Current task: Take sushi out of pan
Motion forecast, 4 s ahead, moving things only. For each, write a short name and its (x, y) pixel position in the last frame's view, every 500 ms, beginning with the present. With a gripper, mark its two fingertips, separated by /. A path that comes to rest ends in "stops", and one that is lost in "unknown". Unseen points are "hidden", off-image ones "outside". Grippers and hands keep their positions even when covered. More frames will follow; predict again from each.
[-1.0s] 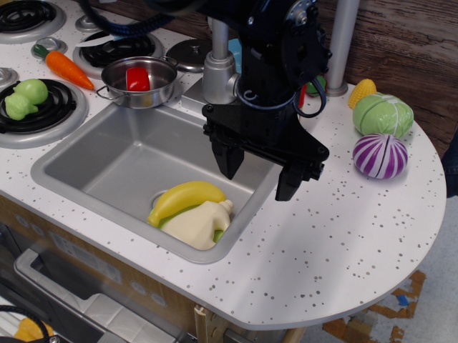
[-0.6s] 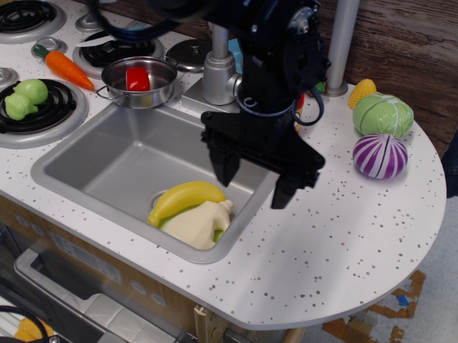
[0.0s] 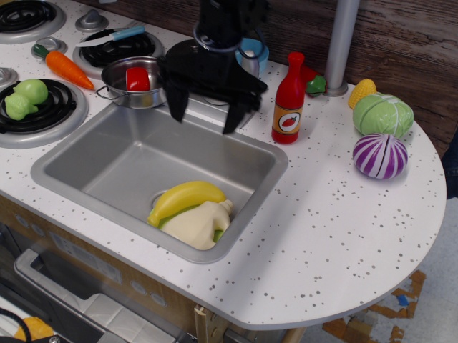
red and white toy sushi: (137, 81) (137, 81) (137, 81) (137, 81) (137, 81) (133, 81) (122, 76) (113, 74) (119, 120)
black robot gripper: (177, 121)/(228, 134) (138, 90)/(184, 99) (130, 88)/(174, 95) (122, 85)/(163, 91) (114, 82)/(153, 87) (118, 87)/(149, 89) (108, 84)/(136, 86) (98, 82)/(130, 86) (101, 126)/(139, 131)

